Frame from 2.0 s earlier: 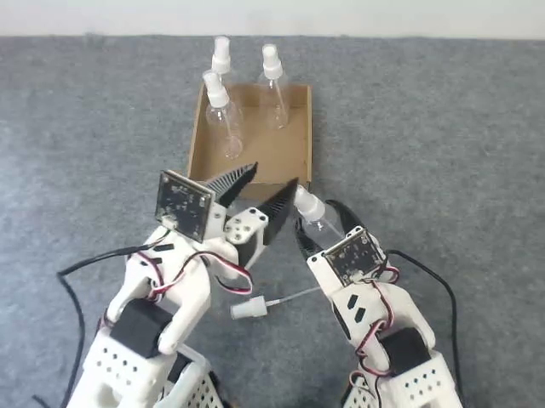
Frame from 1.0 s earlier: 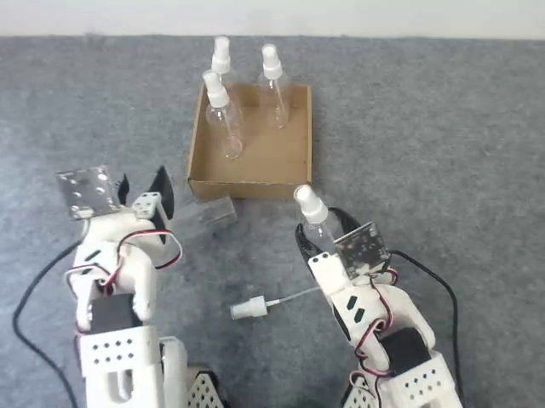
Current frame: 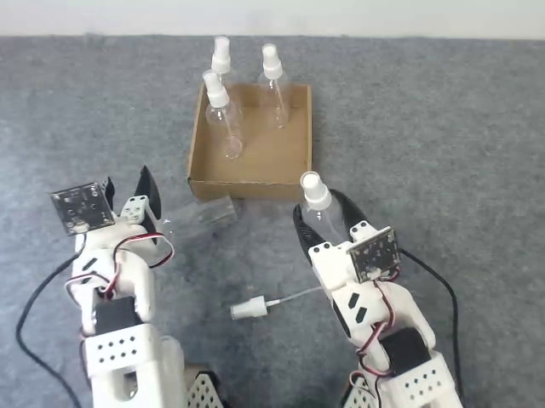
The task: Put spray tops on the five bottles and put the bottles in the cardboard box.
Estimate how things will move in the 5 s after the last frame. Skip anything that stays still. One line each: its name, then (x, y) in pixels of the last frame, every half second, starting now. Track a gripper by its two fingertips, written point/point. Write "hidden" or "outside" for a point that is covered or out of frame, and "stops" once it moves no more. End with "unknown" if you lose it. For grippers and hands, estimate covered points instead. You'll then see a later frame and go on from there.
clear bottle with white spray top: (323, 215) (321, 189) (318, 163) (306, 144) (293, 124) (281, 105) (283, 106) (284, 110) (283, 115) stops
right gripper: (297, 204)/(330, 190) (293, 179)/(328, 163) (288, 154)/(325, 137) (278, 135)/(315, 121) (268, 117)/(304, 106) (258, 99)/(293, 90) (261, 100)/(295, 92) (262, 102)/(295, 95) stops

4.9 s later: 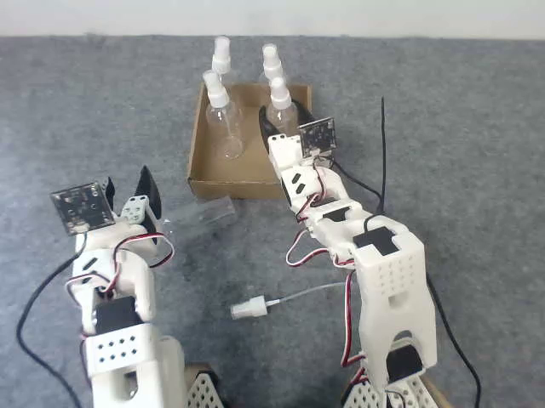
left gripper: (109, 176)/(145, 165) (109, 176)/(145, 165) (109, 176)/(145, 165) (109, 176)/(145, 165) (109, 176)/(145, 165) (107, 176)/(143, 165) (99, 176)/(135, 164) (90, 177)/(126, 163) (75, 184)/(109, 165) (53, 187)/(85, 164) (48, 188)/(79, 164)
right gripper: (262, 106)/(293, 99) (266, 104)/(299, 96) (267, 105)/(306, 94) (266, 108)/(312, 96) (265, 116)/(312, 103) (268, 125)/(315, 110) (274, 131)/(322, 116) (280, 138)/(330, 123) (286, 143)/(339, 128) (275, 162)/(327, 141) (256, 210)/(300, 184)

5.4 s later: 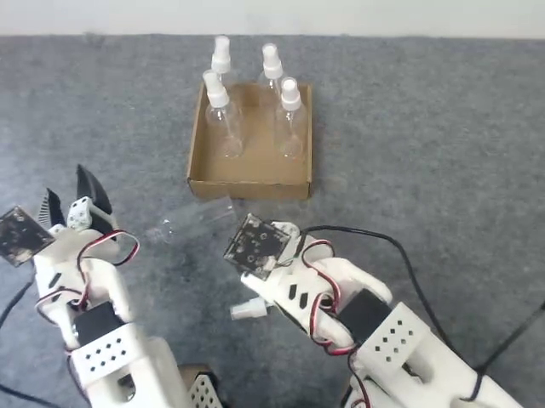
clear bottle without top: (194, 220) (194, 220) (194, 220) hidden hidden hidden hidden (225, 238) (251, 240) (294, 244) (337, 248)
left gripper: (47, 188)/(78, 164) (38, 193)/(68, 168) (29, 199)/(57, 172) (23, 202)/(51, 174) (19, 206)/(45, 176) stops
right gripper: (241, 252)/(277, 224) (227, 255)/(250, 220) (213, 257)/(223, 217) (200, 249)/(205, 210) (195, 243)/(194, 206) (198, 240)/(194, 207) (204, 240)/(199, 210) (219, 247)/(215, 220) (252, 254)/(251, 227) (293, 259)/(298, 232) (335, 263)/(345, 237)

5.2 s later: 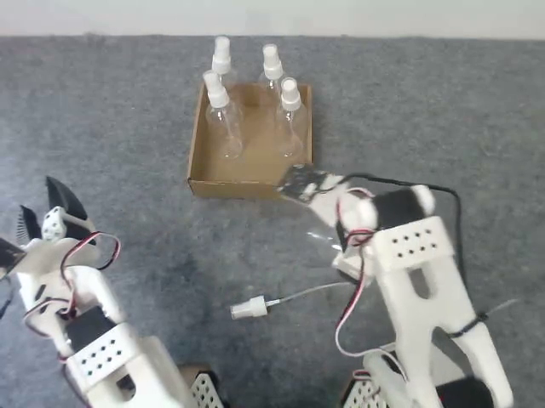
clear bottle without top: (354, 250) (390, 254) hidden (387, 262) (383, 263) hidden hidden hidden hidden hidden (400, 275)
right gripper: (352, 265)/(364, 239) (381, 270)/(399, 245) (377, 277)/(398, 254) (374, 278)/(393, 253) (368, 281)/(390, 258) (365, 283)/(390, 261) (366, 285)/(393, 266) (369, 286)/(397, 269) (373, 280)/(403, 266) (378, 274)/(410, 264) (381, 272)/(415, 262)

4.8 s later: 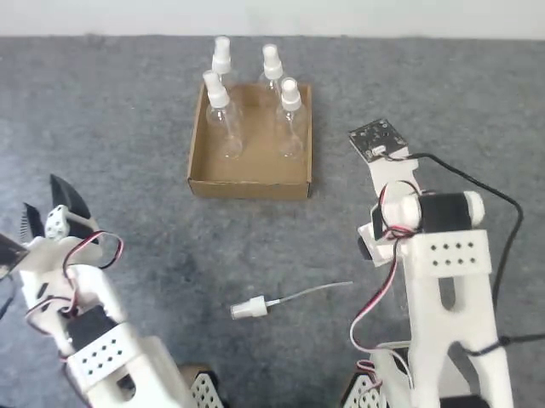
clear bottle without top: (400, 277) (399, 269) (403, 263) (408, 261) stops
white spray top with tube: (278, 301) (278, 301) (278, 301) (278, 301) (278, 301) (278, 301) (278, 301) (278, 301) (278, 299) (278, 289) hidden
left gripper: (24, 202)/(51, 173) (24, 202)/(51, 173) (41, 200)/(71, 174) (79, 192)/(115, 175) (141, 198)/(178, 198) (194, 226)/(227, 239) (220, 245)/(248, 264) (244, 285)/(267, 310) (253, 294)/(268, 317) (253, 296)/(262, 308) (251, 291)/(259, 303)
right gripper: (381, 270)/(414, 262) (383, 263)/(415, 263) (388, 255)/(420, 264) (393, 252)/(425, 263) stops

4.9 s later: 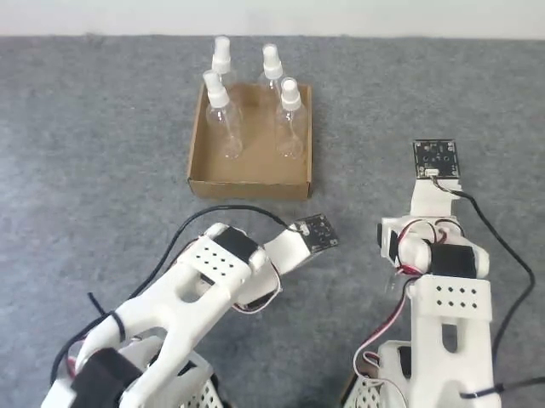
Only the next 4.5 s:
white spray top with tube: hidden (276, 279) (266, 257) (254, 230) (233, 203) (178, 177) (147, 168) (138, 148) (99, 156) hidden
left gripper: (251, 291)/(259, 303) (251, 290)/(259, 303) (243, 270)/(253, 282) (233, 246)/(245, 256) (216, 222)/(231, 229) (172, 200)/(189, 202) (148, 195)/(166, 194) (139, 178)/(158, 175) (106, 192)/(124, 187) (95, 209)/(112, 201)

